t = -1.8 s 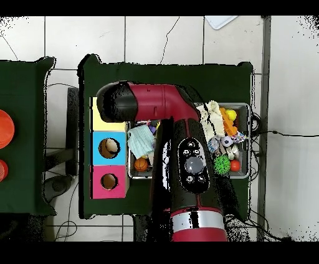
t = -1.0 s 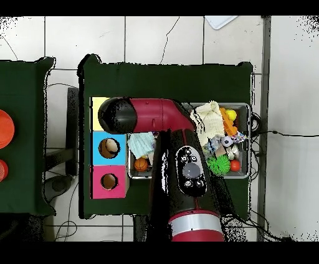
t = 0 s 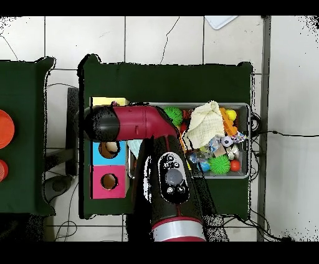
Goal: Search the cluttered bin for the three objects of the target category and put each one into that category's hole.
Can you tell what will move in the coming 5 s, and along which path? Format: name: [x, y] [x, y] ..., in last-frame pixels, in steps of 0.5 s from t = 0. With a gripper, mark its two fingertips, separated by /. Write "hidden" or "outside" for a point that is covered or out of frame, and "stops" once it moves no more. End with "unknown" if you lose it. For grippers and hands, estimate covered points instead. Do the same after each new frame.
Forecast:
crumpled multicolored paper ball: [116, 108] [113, 107] [116, 107] [116, 107] [116, 107] [116, 107] [116, 107] [115, 108] [112, 109] [110, 111] [110, 112]

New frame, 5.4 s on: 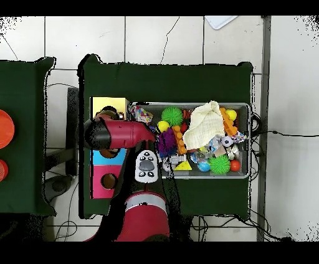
gripper: [115, 111]/[115, 111] [115, 113]/[115, 113] [111, 119]/[111, 119] [108, 123]/[108, 123] [112, 118]/[112, 118] [156, 120]/[156, 120] [180, 124]/[180, 124] [164, 119]/[164, 119] [142, 113]/[145, 113] [143, 108]/[154, 107] [148, 93]/[160, 93]

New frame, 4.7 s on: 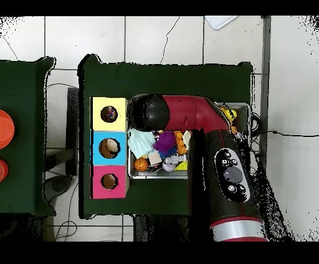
gripper: [146, 101]/[158, 101] [148, 88]/[159, 88] [137, 84]/[148, 83] [137, 87]/[148, 86] [142, 88]/[153, 87] [148, 89]/[158, 88] [148, 94]/[158, 93] [146, 103]/[156, 101] [144, 107]/[154, 106] [145, 107]/[155, 106] [145, 110]/[154, 109]

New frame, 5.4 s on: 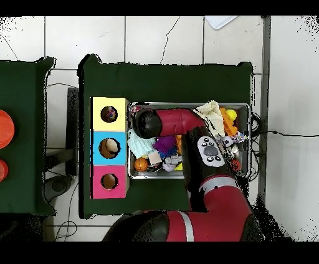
gripper: [144, 114]/[153, 113] [140, 121]/[149, 119] [140, 126]/[143, 126] [141, 126]/[141, 126] [140, 127]/[142, 126] [137, 125]/[146, 124] [138, 121]/[147, 120] [139, 109]/[148, 108] [145, 99]/[145, 99] [146, 96]/[146, 96] [141, 96]/[151, 95]

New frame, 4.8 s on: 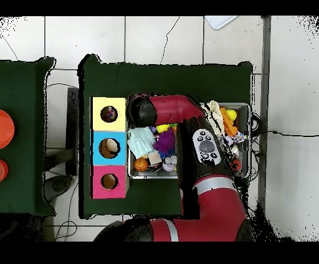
gripper: [145, 96]/[147, 96] [141, 100]/[151, 98] [141, 113]/[150, 111] [143, 118]/[146, 118] [143, 120]/[143, 120] [143, 120]/[143, 120] [144, 118]/[144, 118] [145, 113]/[146, 112] [145, 115]/[155, 114] [145, 119]/[155, 118] [141, 122]/[151, 120]

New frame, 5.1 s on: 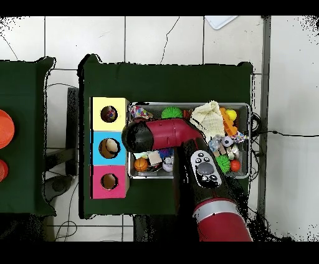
crumpled polka-dot paper: [142, 114] [142, 114] [142, 114] [142, 114] [142, 115] [143, 116] [143, 116] [143, 116] [145, 116] [150, 114] [153, 112]
gripper: [139, 122]/[149, 121] [137, 120]/[146, 118] [138, 114]/[148, 112] [139, 110]/[148, 109] [139, 115]/[148, 113] [140, 118]/[147, 117] [143, 118]/[143, 118] [144, 119]/[144, 119] [147, 120]/[147, 120] [156, 120]/[156, 120] [156, 117]/[156, 117]

